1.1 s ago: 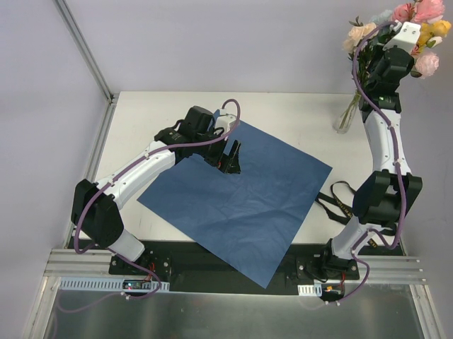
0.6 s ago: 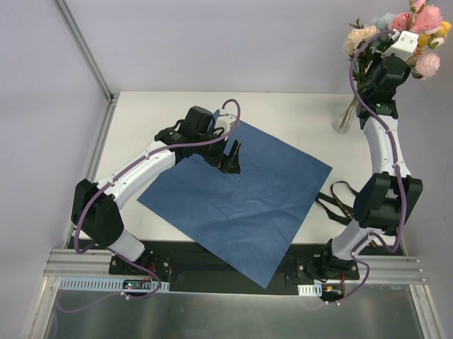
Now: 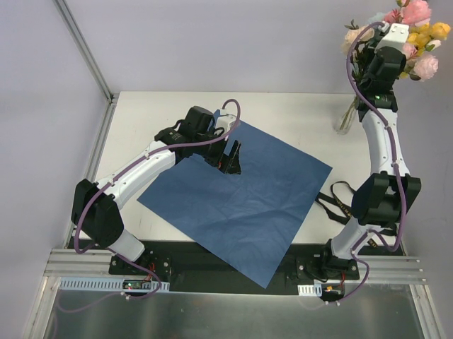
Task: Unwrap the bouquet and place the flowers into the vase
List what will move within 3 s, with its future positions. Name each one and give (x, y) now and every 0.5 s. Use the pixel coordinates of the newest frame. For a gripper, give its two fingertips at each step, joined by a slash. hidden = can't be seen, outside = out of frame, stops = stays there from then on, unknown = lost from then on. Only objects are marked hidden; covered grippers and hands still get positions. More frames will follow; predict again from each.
bouquet of pastel flowers: (390, 49) (389, 64) stops
robot's right gripper: (381, 60)/(381, 60) (369, 85)/(369, 85) (368, 89)/(368, 89) (356, 94)/(367, 96) (356, 101)/(377, 105) (335, 116)/(359, 120) unknown

